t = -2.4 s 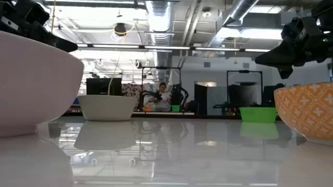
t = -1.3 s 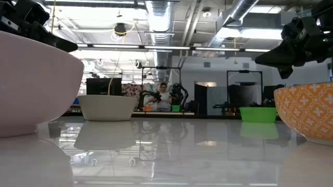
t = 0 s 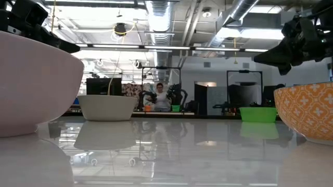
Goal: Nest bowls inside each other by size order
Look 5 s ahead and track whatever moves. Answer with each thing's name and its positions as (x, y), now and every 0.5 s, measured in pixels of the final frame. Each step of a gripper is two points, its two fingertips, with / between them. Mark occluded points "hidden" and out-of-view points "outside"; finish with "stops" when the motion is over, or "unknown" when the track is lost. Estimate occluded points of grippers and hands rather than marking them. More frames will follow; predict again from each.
white bowl: (107, 108) (107, 108) (107, 108) (107, 108) (107, 107) (117, 104) (139, 90) (127, 51) (81, 14) (58, 26) (39, 36)
right gripper: (253, 59)/(255, 60) (239, 18)/(240, 20) (170, 41)/(173, 43) (132, 72)/(135, 74) (115, 103)/(120, 99) (118, 111)/(122, 106) (131, 96)/(134, 93) (116, 54)/(120, 51) (69, 7)/(76, 4) (49, 23)/(59, 21) (34, 36)/(46, 34)

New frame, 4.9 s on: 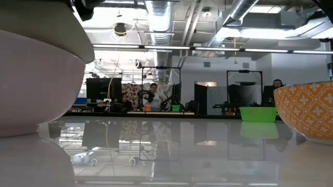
white bowl: (39, 36) (37, 37) (32, 48) hidden hidden hidden hidden hidden hidden hidden hidden
orange patterned bowl: (309, 112) (309, 112) (309, 112) (309, 112) (309, 112) (309, 112) (309, 112) (309, 112) (295, 100) (260, 71) (226, 42)
right gripper: (34, 36)/(46, 34) (30, 34)/(48, 36) (25, 21)/(52, 32) outside (143, 46)/(155, 39) (226, 51)/(232, 47) (291, 57)/(292, 54) (322, 80)/(318, 76) (317, 96)/(311, 93) (276, 68)/(274, 70) (235, 41)/(238, 46)

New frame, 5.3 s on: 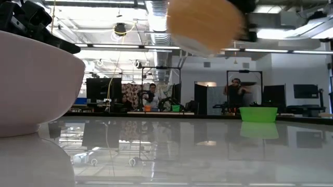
orange patterned bowl: (205, 25) (77, 18) (29, 40) hidden hidden hidden hidden hidden hidden hidden hidden
right gripper: (211, 25)/(216, 32) (83, 25)/(90, 34) (32, 50)/(40, 57) (31, 70)/(38, 76) (29, 70)/(43, 79) (20, 61)/(51, 78) (102, 54)/(120, 62) (196, 55)/(200, 54) (226, 75)/(235, 77) (167, 40)/(177, 56) (82, 21)/(105, 46)

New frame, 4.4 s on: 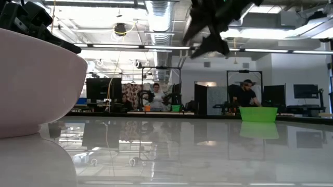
orange patterned bowl: hidden hidden hidden hidden hidden hidden (58, 45) (98, 70) (137, 95) (154, 107) (154, 109)
right gripper: (184, 44)/(191, 58) (99, 25)/(119, 48) (38, 26)/(69, 53) (28, 52)/(58, 72) (38, 67)/(55, 76) (52, 59)/(59, 64) (79, 51)/(86, 56) (115, 72)/(121, 77) (151, 93)/(157, 97) (182, 101)/(188, 103) (210, 100)/(216, 99)

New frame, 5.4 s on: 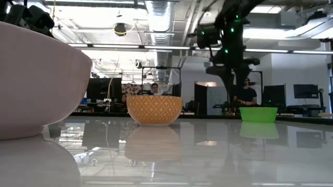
green bowl: (258, 114) (258, 114) (256, 105) (233, 82) hidden (43, 4) (31, 21) (29, 30) (27, 34) hidden hidden
right gripper: (232, 100)/(239, 96) (237, 114)/(250, 111) (241, 107)/(246, 105) (219, 83)/(222, 79) outside outside (11, 31)/(22, 32) (8, 29)/(20, 32) (0, 26)/(25, 35) (0, 25)/(28, 38) (44, 5)/(61, 16)

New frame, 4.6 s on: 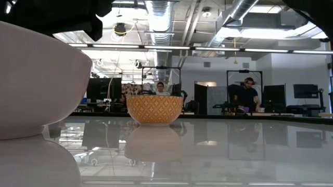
orange patterned bowl: (155, 110) (155, 110) (155, 110) (155, 110) (155, 110) (157, 110) (164, 95) (91, 18) (32, 18) (25, 44) (23, 43)
right gripper: (0, 25)/(29, 39) (55, 0)/(69, 10) (159, 74)/(162, 71) (150, 82)/(155, 78) (152, 101)/(156, 96) (154, 116)/(158, 110) (156, 100)/(160, 96) (69, 5)/(79, 4) (8, 0)/(22, 3) (3, 31)/(16, 34) (18, 44)/(29, 47)

